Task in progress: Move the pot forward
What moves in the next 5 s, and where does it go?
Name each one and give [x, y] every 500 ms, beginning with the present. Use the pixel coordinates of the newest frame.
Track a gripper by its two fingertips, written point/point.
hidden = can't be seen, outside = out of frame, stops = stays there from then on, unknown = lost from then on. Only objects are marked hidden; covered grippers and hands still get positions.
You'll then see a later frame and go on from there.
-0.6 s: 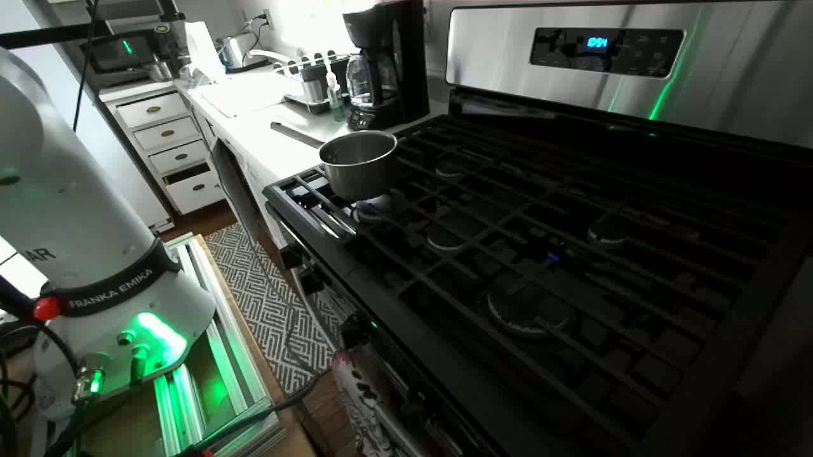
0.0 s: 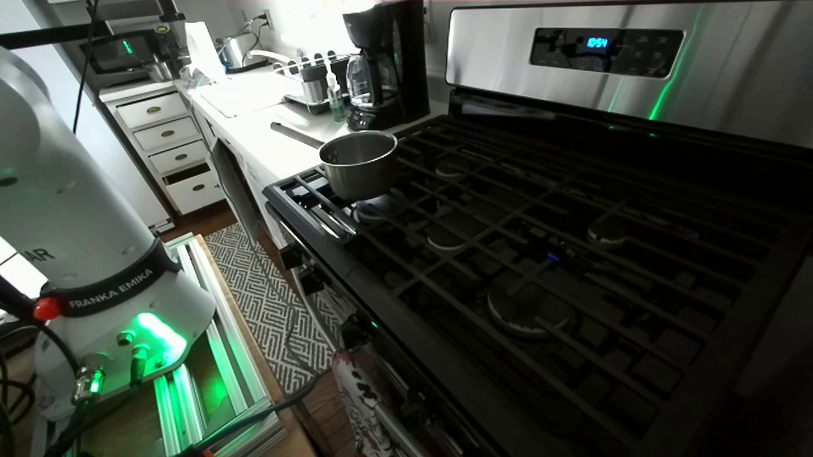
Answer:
gripper: outside [332, 27]/[309, 17] [362, 74]/[337, 63] [367, 88]/[341, 77] [376, 113]/[346, 102] [383, 146]/[352, 134] [393, 164]/[362, 152] [390, 176]/[370, 167] [385, 176]/[375, 171] stops

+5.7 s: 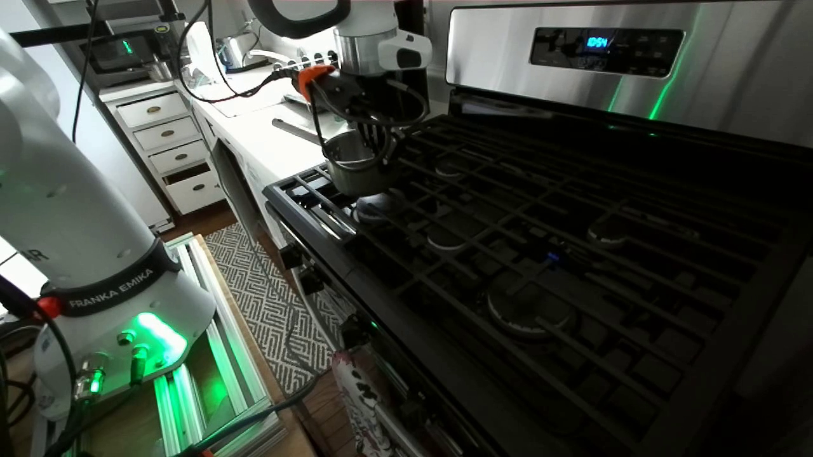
metal saucepan with long handle: [356, 159] [385, 141] [405, 130] [419, 125] [427, 127] [431, 131] stops
gripper: [386, 173]/[384, 172] [413, 153]/[411, 151] [437, 142]/[435, 140] [446, 138]/[445, 137] [450, 142]/[449, 141] [451, 147]/[450, 145] [453, 149]/[451, 147] [462, 147]/[452, 135] [461, 117]/[440, 98] [442, 85]/[416, 74] [424, 66]/[396, 58]

